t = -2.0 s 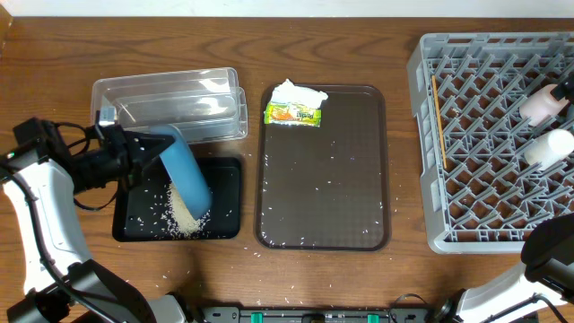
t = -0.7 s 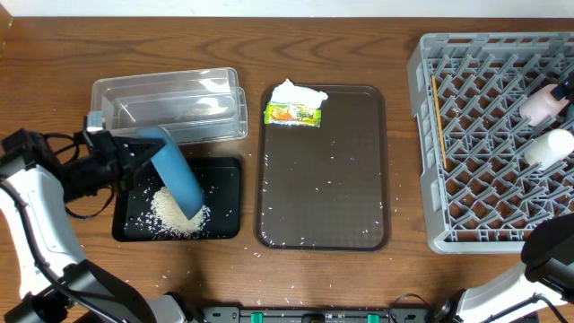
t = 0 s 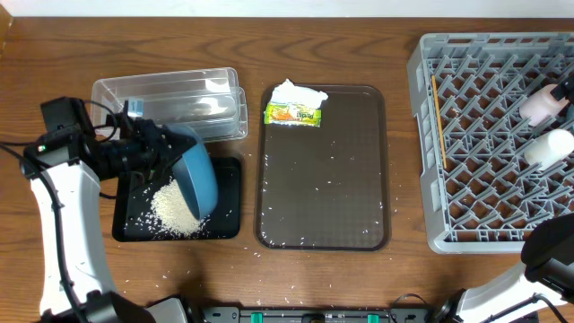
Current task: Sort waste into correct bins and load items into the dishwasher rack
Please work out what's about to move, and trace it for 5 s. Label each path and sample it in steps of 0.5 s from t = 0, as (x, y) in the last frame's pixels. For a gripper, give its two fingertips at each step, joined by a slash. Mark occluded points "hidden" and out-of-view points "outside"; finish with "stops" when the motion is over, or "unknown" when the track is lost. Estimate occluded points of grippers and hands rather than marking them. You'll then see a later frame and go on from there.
blue bowl: (192, 172) (238, 150) (284, 128) (314, 131) (321, 164) (323, 176) stops
left gripper: (196, 140)/(191, 148) (250, 141)/(248, 148) (303, 143)/(306, 149) (342, 154)/(347, 158) (354, 175)/(359, 178) (341, 163)/(349, 172) (308, 113)/(323, 127) (296, 92)/(311, 106) (298, 93)/(305, 117) (300, 97)/(304, 122) (302, 102)/(305, 117)

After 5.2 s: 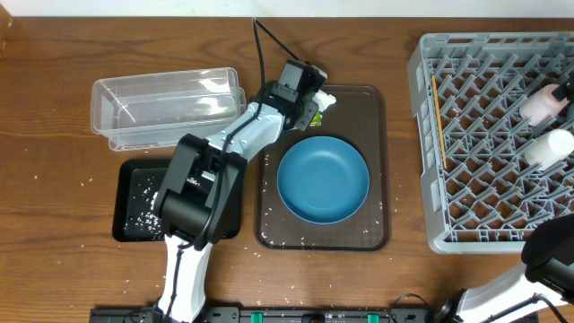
crumpled white napkin: (308, 99) (308, 99) (308, 99) (309, 99) (317, 90) (321, 74) hidden (201, 102) (206, 109) stops
left gripper: (302, 104)/(306, 112) (300, 88)/(308, 107) (302, 93)/(308, 116) (304, 99)/(308, 119) (308, 96)/(312, 102) (285, 82)/(289, 88) (222, 82)/(228, 87) (191, 86)/(218, 86) (227, 91)/(245, 99) (297, 104)/(286, 128) (297, 112)/(285, 135)

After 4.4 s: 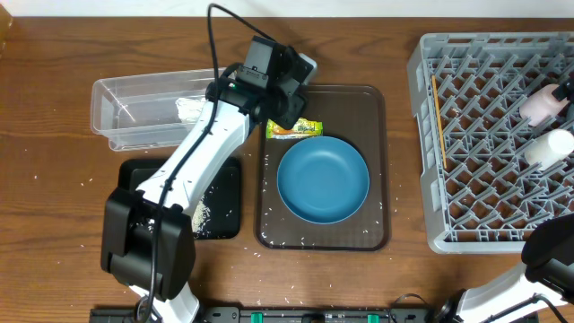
yellow-green snack wrapper: (294, 128) (294, 128) (294, 128) (295, 128) (298, 119) (223, 59) (167, 95) (170, 115) stops
left gripper: (297, 102)/(286, 127) (297, 111)/(285, 134) (296, 118)/(285, 137) (294, 122)/(287, 134) (294, 117)/(291, 123) (216, 61)/(217, 68) (166, 92)/(166, 100) (161, 86)/(157, 120) (114, 90)/(114, 126) (58, 116)/(66, 148) (32, 127)/(43, 158)
right gripper: (552, 92)/(565, 115) (552, 92)/(565, 115) (552, 92)/(565, 115) (552, 92)/(565, 115) (552, 92)/(565, 115) (552, 92)/(565, 115) (552, 92)/(565, 115) (552, 92)/(565, 115) (552, 92)/(565, 115) (552, 90)/(564, 114) (504, 76)/(518, 99)

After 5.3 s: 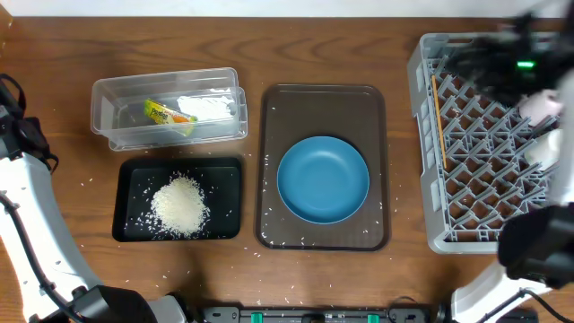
blue bowl: (323, 179) (323, 179) (323, 179) (323, 179) (323, 179) (324, 178) (330, 149) (379, 91) (451, 56) (462, 48) (471, 65)
right gripper: (450, 61)/(466, 83) (381, 116)/(399, 125) (312, 171)/(333, 168) (273, 205)/(294, 194) (279, 204)/(296, 195) (283, 198)/(290, 193) (286, 168)/(293, 164) (339, 99)/(346, 98) (428, 47)/(434, 51) (454, 44)/(459, 48) (460, 58)/(466, 60)

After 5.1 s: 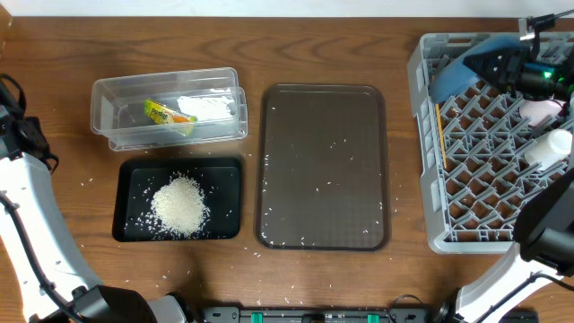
blue bowl: (474, 67) (480, 78) (512, 90) (545, 102) (542, 109) (524, 113) (514, 115) (515, 116) (509, 99) (477, 63) (439, 42)
right gripper: (463, 60)/(468, 62) (468, 76)/(473, 72) (490, 82)/(495, 77) (513, 88)/(518, 83) (521, 84)/(526, 78) (511, 81)/(513, 74) (494, 86)/(491, 79) (491, 89)/(485, 83) (484, 76)/(482, 71) (460, 44)/(465, 43) (429, 30)/(434, 34)

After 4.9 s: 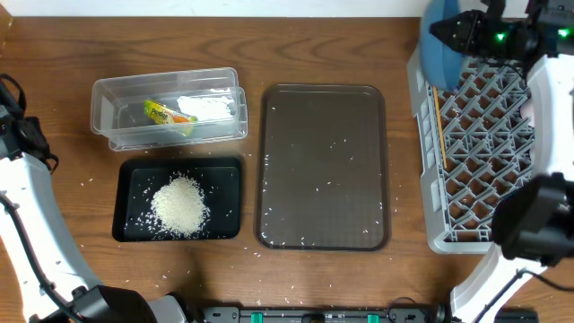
blue bowl: (442, 41) (433, 40) (433, 42) (438, 47) (445, 46) (449, 51) (463, 64) (468, 69) (468, 69) (471, 71) (480, 77)
right gripper: (430, 29)/(435, 33) (430, 28)/(434, 32) (434, 27)/(438, 32) (439, 31)/(443, 35) (448, 28)/(451, 33) (457, 30)/(461, 35) (480, 34)/(484, 39) (506, 46)/(515, 58) (497, 52)/(510, 68) (454, 56)/(472, 67) (473, 65)/(485, 74)

